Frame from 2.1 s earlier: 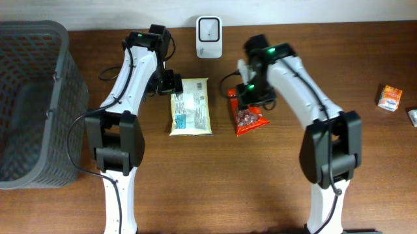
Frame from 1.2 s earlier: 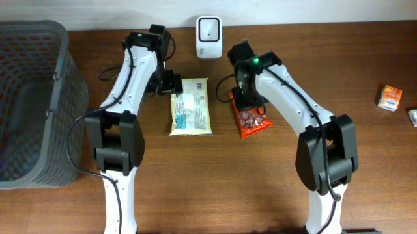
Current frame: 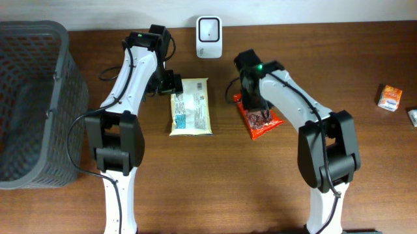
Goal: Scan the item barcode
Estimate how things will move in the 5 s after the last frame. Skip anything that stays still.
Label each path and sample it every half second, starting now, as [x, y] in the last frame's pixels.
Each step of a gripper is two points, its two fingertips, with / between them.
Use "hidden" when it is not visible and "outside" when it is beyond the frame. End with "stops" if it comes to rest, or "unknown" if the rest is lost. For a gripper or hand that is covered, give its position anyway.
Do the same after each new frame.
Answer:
red snack packet: [256, 113] [256, 113] [256, 113] [257, 112] [245, 79] [222, 27] [220, 13] [246, 15] [359, 45] [402, 88] [407, 93]
robot's right gripper: [259, 105]/[264, 105] [256, 119]/[263, 118] [246, 109]/[274, 104] [252, 118]/[262, 116] [239, 86]/[243, 86] [214, 23]/[218, 23] [215, 23]/[218, 22] [229, 20]/[230, 20] [364, 52]/[366, 54] [396, 79]/outside [302, 54]/[324, 65]

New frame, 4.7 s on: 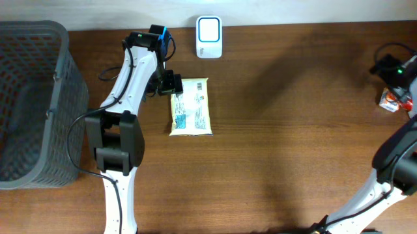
yellow snack bag: [190, 107] [190, 107] [190, 107] [191, 107] [233, 95] [290, 80] [270, 91] [255, 96] [255, 94] [261, 94] [263, 96]
robot's right gripper: [371, 67]/[393, 86] [253, 66]/[275, 71] [199, 105]/[216, 104] [201, 108]/[209, 108] [239, 102]/[239, 102] [305, 84]/[305, 84] [260, 90]/[265, 86] [238, 100]/[255, 88] [238, 103]/[254, 89] [258, 95]/[258, 95] [234, 72]/[234, 72]

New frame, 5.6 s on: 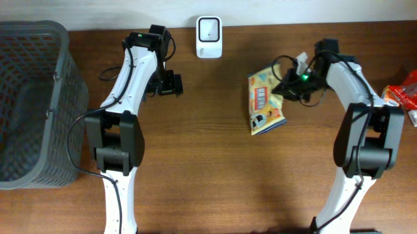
yellow snack bag: [266, 99] [268, 103] [270, 107] [238, 93] [232, 95] [230, 90] [233, 66] [236, 76] [236, 80] [237, 79] [217, 41]
robot's right gripper: [274, 92]/[276, 94] [277, 85]/[300, 91] [265, 109]/[285, 114] [241, 94]/[241, 94] [235, 95]/[235, 95] [234, 91]/[234, 91] [238, 53]/[238, 53] [222, 51]/[234, 50] [237, 76]/[257, 67] [241, 79]/[241, 79] [229, 35]/[229, 35]

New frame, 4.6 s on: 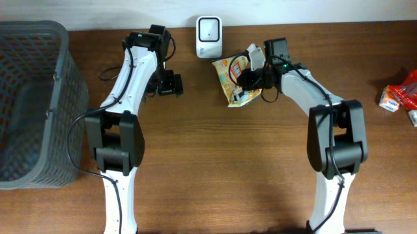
yellow snack bag: [238, 79] [212, 31] [212, 49] [284, 57] [346, 83] [370, 99] stops
robot's right gripper: [239, 80]/[239, 80] [220, 33]/[220, 33] [217, 44]/[217, 44] [275, 34]/[275, 34] [373, 65]/[388, 70] [394, 58]/outside [319, 117]/[351, 133] [296, 131]/[323, 146] [270, 126]/[299, 129] [270, 146]/[298, 144] [273, 151]/[301, 145]

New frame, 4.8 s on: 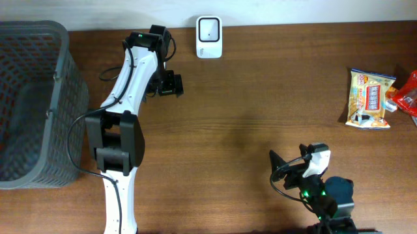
robot's left gripper: [148, 101]/[177, 96] [148, 101]/[177, 96] [148, 101]/[177, 96] [148, 101]/[177, 96] [148, 101]/[177, 96] [148, 101]/[177, 96] [148, 101]/[177, 96] [148, 101]/[177, 96] [147, 103]/[176, 99] [145, 87]/[179, 85] [135, 131]/[168, 130]
robot's right gripper: [272, 151]/[299, 146] [275, 151]/[304, 142] [282, 145]/[314, 139] [294, 141]/[328, 140] stops

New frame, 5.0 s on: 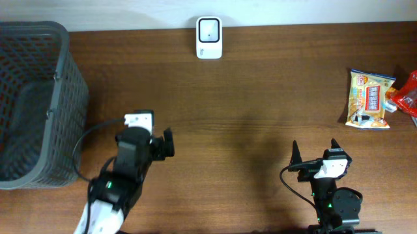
robot's left gripper: [135, 131]/[168, 130] [116, 147]/[150, 144] [103, 152]/[136, 146] stops

